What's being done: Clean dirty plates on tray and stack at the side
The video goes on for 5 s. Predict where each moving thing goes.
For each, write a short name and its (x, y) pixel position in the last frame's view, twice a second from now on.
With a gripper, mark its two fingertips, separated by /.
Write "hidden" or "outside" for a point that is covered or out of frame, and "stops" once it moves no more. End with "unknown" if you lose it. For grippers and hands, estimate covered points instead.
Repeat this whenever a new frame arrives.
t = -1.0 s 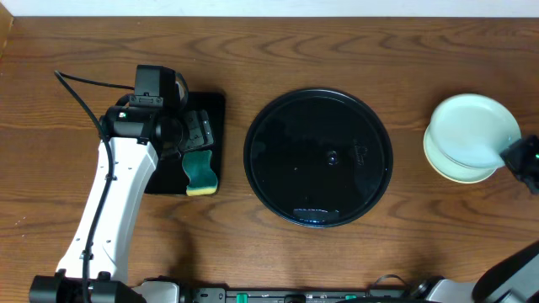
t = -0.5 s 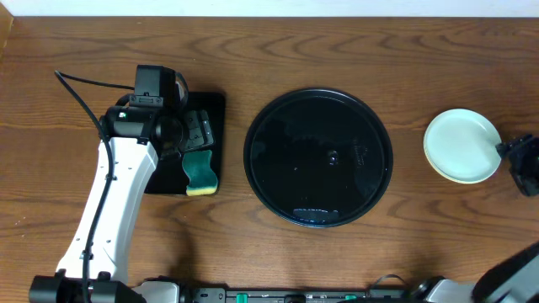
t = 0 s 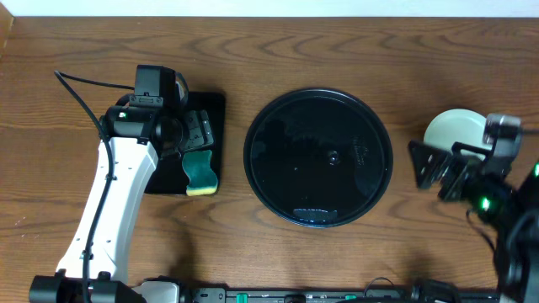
robot's left gripper: (175, 140)/(209, 131) (175, 140)/(209, 131) (175, 140)/(209, 131) (175, 140)/(209, 131) (175, 140)/(209, 131) (157, 135)/(194, 125) (119, 130)/(163, 123) (141, 167)/(180, 164) (146, 168)/(183, 165) stops
robot's right gripper: (408, 149)/(449, 148) (412, 170)/(461, 166) (401, 177)/(449, 173) (396, 170)/(441, 168) (394, 173)/(438, 171) stops

